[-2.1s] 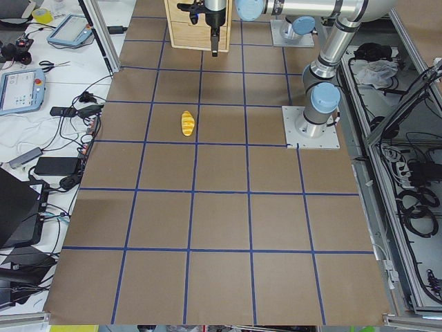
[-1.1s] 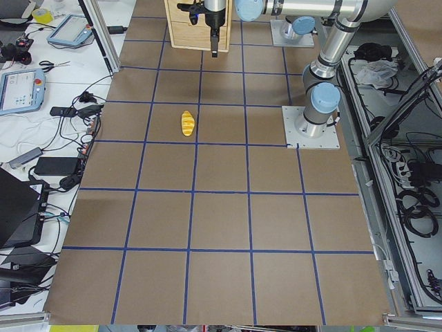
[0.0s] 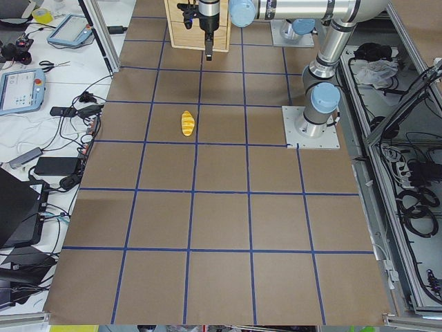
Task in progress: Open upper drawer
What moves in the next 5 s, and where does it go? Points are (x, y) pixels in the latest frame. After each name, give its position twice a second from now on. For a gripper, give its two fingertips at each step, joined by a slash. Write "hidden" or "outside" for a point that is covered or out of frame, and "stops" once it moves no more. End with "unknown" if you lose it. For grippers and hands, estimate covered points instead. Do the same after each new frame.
robot's left gripper: (213, 61)/(212, 47) (210, 63)/(209, 49) (202, 55)/(201, 40) (196, 48)/(196, 32) (195, 38)/(194, 22) (195, 33)/(193, 17) (195, 28)/(194, 12) (194, 27)/(193, 11) (197, 24)/(196, 8) stops

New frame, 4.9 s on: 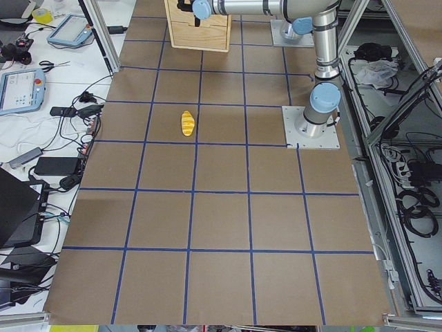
wooden upper drawer with black handle: (199, 7) (199, 7) (199, 7) (199, 7) (199, 7) (199, 7) (199, 8) (198, 10) (197, 13) (196, 16) (196, 19)
robot's left gripper: (198, 25)/(197, 9) (198, 26)/(197, 10) (199, 27)/(197, 11) (198, 27)/(197, 12) (197, 27)/(196, 12) (197, 28)/(196, 13) (195, 29)/(194, 14) (193, 32)/(192, 17) (190, 35)/(189, 20) (188, 39)/(187, 24) (186, 42)/(186, 27)

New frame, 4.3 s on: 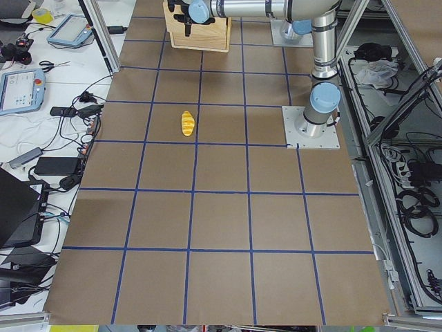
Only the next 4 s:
wooden upper drawer with black handle: (197, 15) (196, 17) (195, 20) (195, 23) (194, 25) stops
robot's left gripper: (189, 37)/(188, 22) (187, 41)/(186, 26) (185, 45)/(184, 30) (184, 48)/(183, 33) (182, 51)/(182, 36) (182, 52)/(181, 37) (184, 46)/(183, 31) (189, 48)/(188, 33) (200, 59)/(199, 45)

